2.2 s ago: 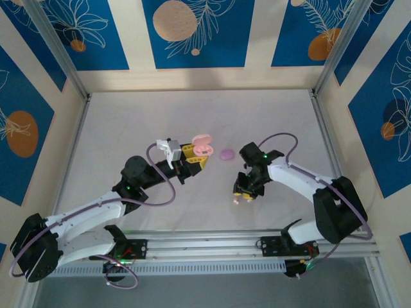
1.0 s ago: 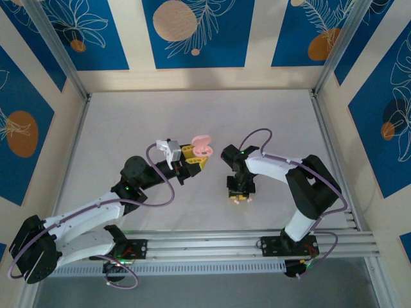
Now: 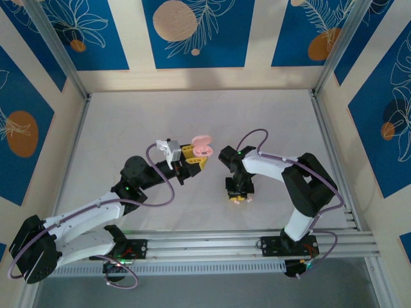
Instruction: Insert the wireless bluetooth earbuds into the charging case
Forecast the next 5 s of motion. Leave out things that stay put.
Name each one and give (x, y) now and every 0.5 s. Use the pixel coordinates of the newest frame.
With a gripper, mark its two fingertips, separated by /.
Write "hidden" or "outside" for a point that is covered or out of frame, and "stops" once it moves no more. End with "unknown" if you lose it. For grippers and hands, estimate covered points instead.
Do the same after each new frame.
pink earbud: (237, 201) (228, 186) (220, 170) (216, 163) (214, 159) (212, 154) (210, 152) (208, 152) (206, 152) stops
robot's right gripper: (235, 199)/(238, 199) (220, 172)/(222, 174) (216, 161)/(216, 163) (218, 156)/(218, 159) (222, 146)/(222, 148) (218, 145)/(219, 146) (212, 146)/(213, 147) (209, 149)/(210, 149) (207, 149)/(209, 150) (205, 150)/(207, 150) (204, 151)/(206, 151)

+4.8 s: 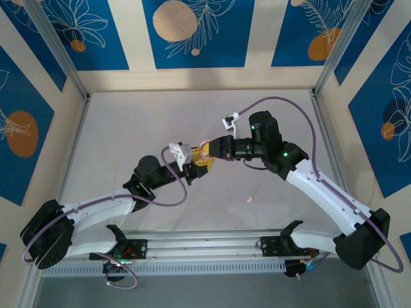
robot's right gripper: (204, 150)/(206, 150) (205, 151)/(208, 152) (204, 152)/(208, 153) (205, 154)/(208, 155) (206, 156)/(210, 157) (213, 154)/(216, 154) (250, 160)/(256, 164) (249, 194)/(255, 199) (249, 194)/(256, 200) (248, 196)/(253, 200) (245, 196)/(250, 199)

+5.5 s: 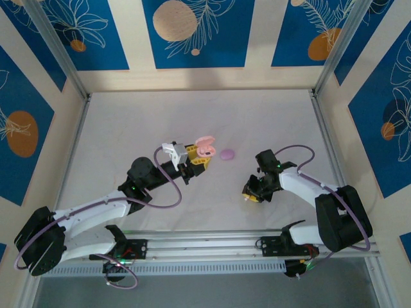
pink charging case: (205, 147) (205, 147) (205, 147) (206, 147) (206, 147) (208, 150) (211, 152) (213, 154) stops
pink earbud: (202, 150) (202, 150) (202, 150) (203, 150) (203, 151) (205, 153) (207, 156) (208, 157) stops
pink earbud: (247, 198) (246, 198) (244, 196) (243, 196) (241, 187) (235, 165) (227, 157) (222, 158) (218, 158) stops
robot's left gripper: (205, 150)/(209, 157) (205, 150)/(209, 157) (205, 150)/(209, 157) (205, 150)/(209, 157) (205, 151)/(209, 157) (207, 153)/(211, 160) (211, 158)/(214, 165) stops
robot's right gripper: (245, 194)/(250, 197) (244, 194)/(250, 197) (242, 193)/(247, 195) (240, 193)/(245, 195) (240, 183)/(244, 185) (236, 156)/(240, 156) (225, 154)/(228, 153) (221, 157)/(225, 155) (220, 157)/(223, 156) stops

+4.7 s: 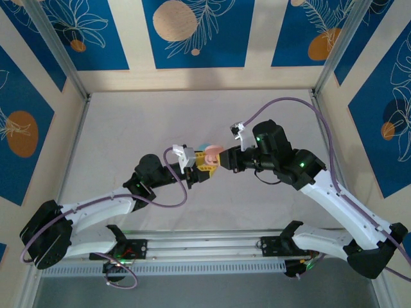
robot's right gripper: (218, 157)/(222, 155) (217, 157)/(221, 156) (217, 157)/(221, 155) (217, 157)/(222, 155) (218, 157)/(224, 154) (226, 150)/(234, 148) (221, 136)/(229, 140) (213, 142)/(220, 146) (217, 149)/(224, 152) (216, 154)/(220, 159) (215, 156)/(215, 158)

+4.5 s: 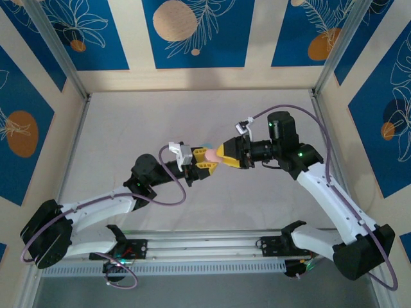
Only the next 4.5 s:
pink charging case: (214, 156) (213, 155) (220, 154) (223, 173) (220, 175) stops
robot's left gripper: (214, 155)/(216, 162) (214, 154)/(216, 162) (208, 148)/(215, 163) (195, 142)/(207, 156) (193, 142)/(205, 156) (181, 139)/(199, 153) (121, 142)/(147, 143) (120, 154)/(143, 155) (119, 153)/(142, 153) (119, 146)/(142, 146)
robot's right gripper: (216, 154)/(221, 159) (214, 156)/(215, 158) (222, 153)/(224, 155) (226, 175)/(229, 178) (219, 171)/(223, 175) (237, 163)/(249, 170) (269, 156)/(287, 159) (258, 146)/(273, 144) (255, 148)/(271, 145) (258, 144)/(279, 142)

